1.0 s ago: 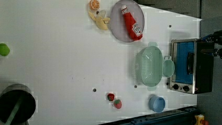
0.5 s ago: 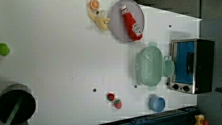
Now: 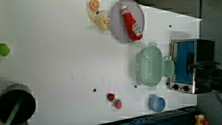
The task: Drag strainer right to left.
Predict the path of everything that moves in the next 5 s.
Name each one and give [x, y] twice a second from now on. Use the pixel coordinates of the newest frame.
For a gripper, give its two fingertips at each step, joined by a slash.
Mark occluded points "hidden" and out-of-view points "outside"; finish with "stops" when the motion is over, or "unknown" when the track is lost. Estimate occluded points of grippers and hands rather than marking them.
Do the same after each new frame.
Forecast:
green oval strainer: [149, 66] [149, 66] [149, 66] [146, 66] [143, 65] [136, 65] [130, 65] [121, 65] [111, 62] [101, 64] [94, 64]
black robot gripper: [189, 65]/[196, 82] [152, 68]/[157, 82] [142, 58]/[144, 73] [137, 62]/[138, 77] [136, 60]/[136, 76] [129, 59]/[129, 75] [121, 59]/[121, 75] [111, 59]/[112, 76] [99, 57]/[101, 75] [89, 59]/[91, 77] [80, 57]/[81, 77]

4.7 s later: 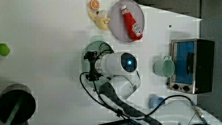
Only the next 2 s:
green oval strainer: [97, 64] [91, 64] [88, 65] [87, 66] [87, 66]
black robot gripper: [84, 57]/[86, 77] [77, 57]/[77, 77] [76, 60]/[79, 79] [89, 60]/[94, 78] [140, 35]/[145, 56]

